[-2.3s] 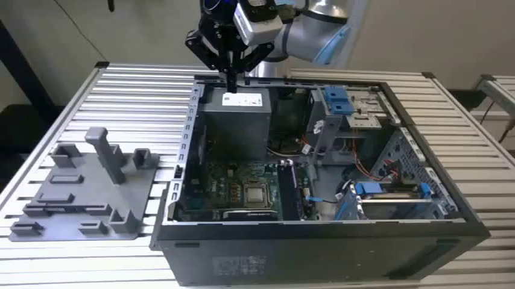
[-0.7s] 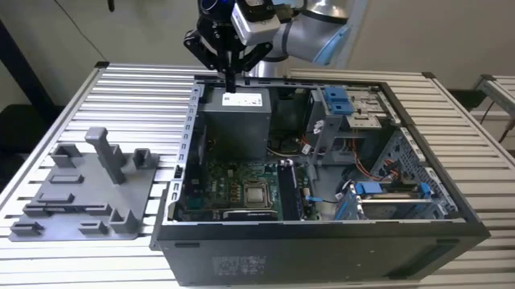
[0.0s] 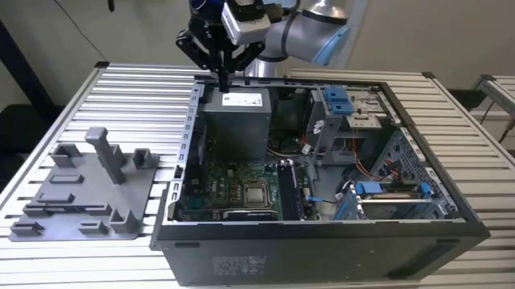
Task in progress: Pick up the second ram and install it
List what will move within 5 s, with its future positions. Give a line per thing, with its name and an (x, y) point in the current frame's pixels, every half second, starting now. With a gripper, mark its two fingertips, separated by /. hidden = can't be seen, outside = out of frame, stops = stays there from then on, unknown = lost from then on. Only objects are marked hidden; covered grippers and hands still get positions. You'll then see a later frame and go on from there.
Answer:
gripper: (225, 89)/(224, 89) (219, 89)/(218, 89) (212, 89)/(211, 89) (205, 89)/(204, 89) (197, 89)/(197, 89) (190, 89)/(190, 89) (183, 89)/(182, 89) (175, 89)/(175, 89) (168, 89)/(168, 89) (160, 89)/(160, 89) (152, 89)/(152, 89)

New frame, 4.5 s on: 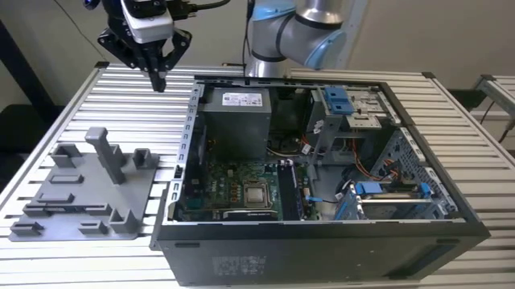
gripper: (160, 89)/(160, 89) (152, 89)/(152, 89) (143, 89)/(142, 89) (132, 89)/(132, 89) (122, 89)/(122, 89) (112, 89)/(112, 89) (106, 89)/(106, 89) (105, 89)/(104, 89) (97, 89)/(96, 89) (83, 89)/(83, 89) (69, 89)/(69, 89)

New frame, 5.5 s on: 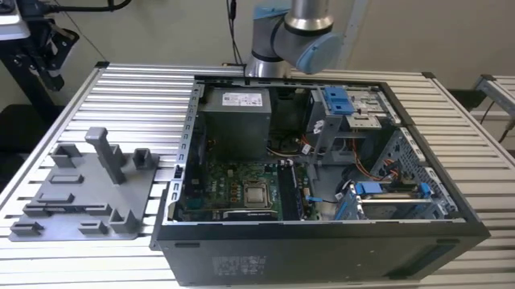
gripper: (57, 89)/(56, 89) (49, 89)/(49, 89) (49, 89)/(48, 89) (43, 96)/(43, 96) (36, 105)/(35, 105) (28, 116)/(27, 116) (23, 122)/(22, 122) stops

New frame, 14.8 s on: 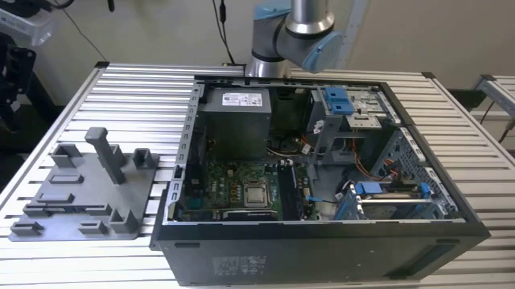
gripper: (14, 131)/(14, 131) (15, 131)/(14, 132) (15, 132)/(15, 132) (21, 129)/(21, 129) (22, 124)/(22, 124) (20, 122)/(19, 123) (19, 123)/(18, 123) (19, 123)/(18, 123) (23, 119)/(14, 127) (27, 114)/(8, 131) (28, 114)/(8, 133)

